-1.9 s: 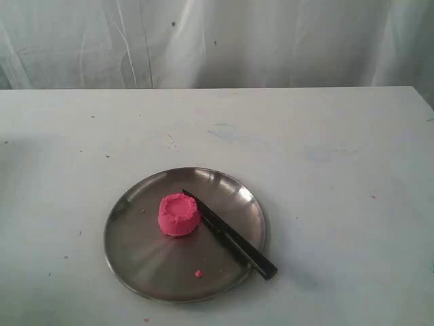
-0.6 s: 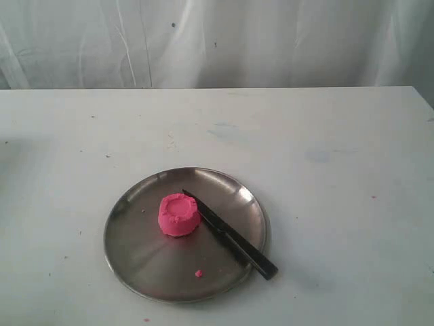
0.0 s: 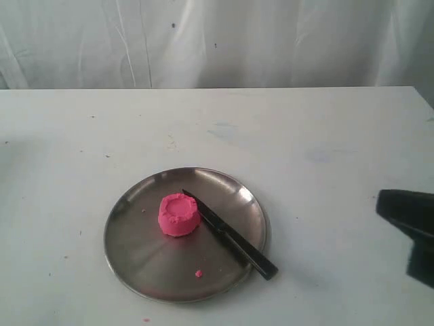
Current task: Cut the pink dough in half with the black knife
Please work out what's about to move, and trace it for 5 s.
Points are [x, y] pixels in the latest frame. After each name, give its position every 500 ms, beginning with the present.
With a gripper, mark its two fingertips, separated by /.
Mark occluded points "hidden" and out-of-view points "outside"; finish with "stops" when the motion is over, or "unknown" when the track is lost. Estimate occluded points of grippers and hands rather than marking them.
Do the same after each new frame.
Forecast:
black knife: [230, 234] [230, 234] [230, 234] [230, 234] [230, 234] [230, 234] [230, 234] [232, 232] [230, 222] [225, 207] [231, 184]
robot's right gripper: [377, 207]/[377, 207] [256, 237]/[279, 221] [250, 221]/[274, 206] [243, 212]/[259, 206] [235, 223]/[249, 218] [230, 241]/[248, 233] [220, 251]/[237, 242] [225, 252]/[242, 246] [231, 244]/[239, 242] [227, 224]/[234, 223] [239, 196]/[247, 191]

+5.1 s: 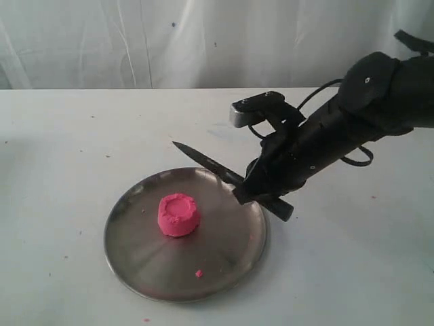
black knife: [233, 181] [218, 184] [210, 193] [208, 205] [207, 211] [207, 214] [206, 215] stops
robot's left gripper: outside outside outside outside outside outside outside [4, 213]/[6, 212] [70, 202]/[73, 202] [31, 272]/[33, 274] [81, 87]/[82, 86]
robot's right gripper: [238, 197]/[246, 191] [221, 205]/[230, 196] [221, 214]/[229, 205] [217, 225]/[225, 215] [217, 225]/[225, 215] [218, 231]/[226, 221] [217, 230]/[225, 221] [216, 230]/[224, 220] [216, 232]/[224, 222] stops

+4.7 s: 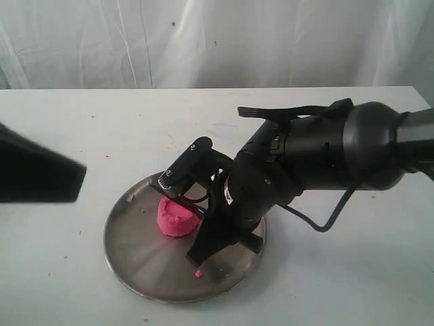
black knife: [206, 217] [206, 219] [207, 221] [206, 223] [206, 223] [207, 223] [207, 222] [208, 226] [207, 225] [205, 221] [204, 221]
robot's left gripper: [79, 182]/[79, 183] [79, 114]/[80, 113] [134, 147]/[135, 146] [153, 166]/[154, 165] [166, 180]/[167, 179] [169, 186]/[170, 186] [171, 189]/[172, 188] [173, 188]/[174, 187] [173, 189]/[174, 188] [171, 183]/[172, 183] [153, 190]/[155, 190]
robot's right gripper: [217, 232]/[225, 223] [218, 234]/[226, 225] [218, 240]/[226, 230] [218, 244]/[225, 235] [218, 244]/[226, 235] [218, 245]/[226, 236] [219, 243]/[227, 234] [222, 252]/[229, 244] [221, 249]/[228, 240] [217, 244]/[224, 235] [216, 243]/[223, 235]

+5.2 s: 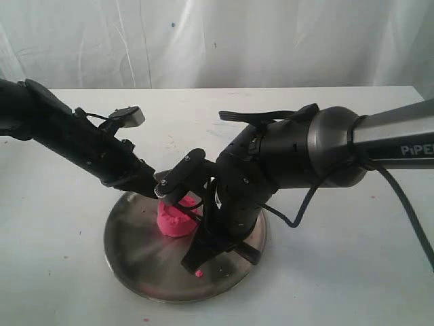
robot's left gripper: [159, 194]/[161, 194] [157, 177]/[159, 177] [157, 185]/[159, 185] [159, 191]/[160, 191] [159, 193]/[160, 193] stops

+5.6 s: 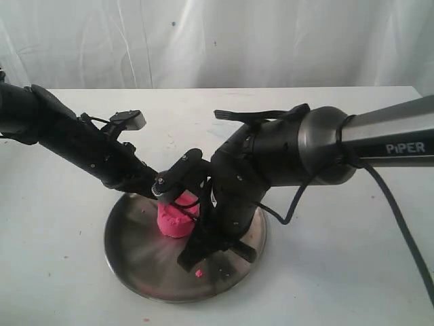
black knife: [200, 221] [202, 227] [203, 223] [201, 220] [201, 219] [201, 222] [202, 224] [203, 225] [209, 227] [220, 236] [224, 243]
robot's left gripper: [160, 195]/[161, 195] [160, 195]/[161, 195] [160, 196]/[162, 196] [160, 196]/[161, 196] [159, 208]/[160, 208] [158, 187]/[159, 187] [156, 185]/[158, 185] [156, 185]/[158, 185] [156, 191]/[158, 191] stops
robot's right gripper: [213, 244]/[220, 235] [215, 251]/[222, 243] [215, 246]/[222, 238] [214, 242]/[221, 234] [214, 242]/[221, 234] [213, 242]/[220, 234] [215, 248]/[222, 240] [215, 249]/[222, 241] [223, 250]/[230, 241] [237, 262]/[244, 253] [239, 268]/[246, 259]

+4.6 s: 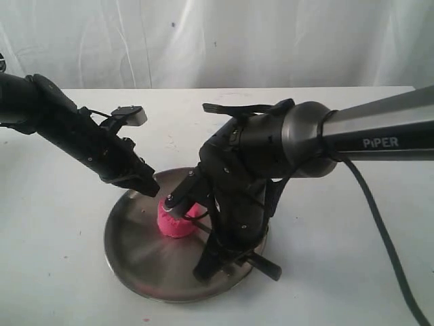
black knife: [222, 238] [224, 241] [218, 232] [209, 229] [203, 225] [201, 224] [199, 227] [197, 229] [195, 229] stops
robot's left gripper: [156, 192]/[158, 192] [156, 192]/[158, 192] [156, 192]/[158, 192] [156, 191]/[158, 192] [156, 191]/[158, 191] [158, 200]/[160, 200] [159, 200]/[160, 200] [158, 200]/[160, 200] [157, 184]/[159, 185] [155, 168]/[156, 168] [149, 153]/[151, 154]
robot's right gripper: [238, 264]/[245, 255] [238, 267]/[245, 258] [236, 252]/[242, 242] [227, 248]/[233, 239] [221, 246]/[226, 237] [219, 245]/[225, 236] [213, 249]/[220, 240] [213, 252]/[220, 243] [212, 251]/[218, 243] stops

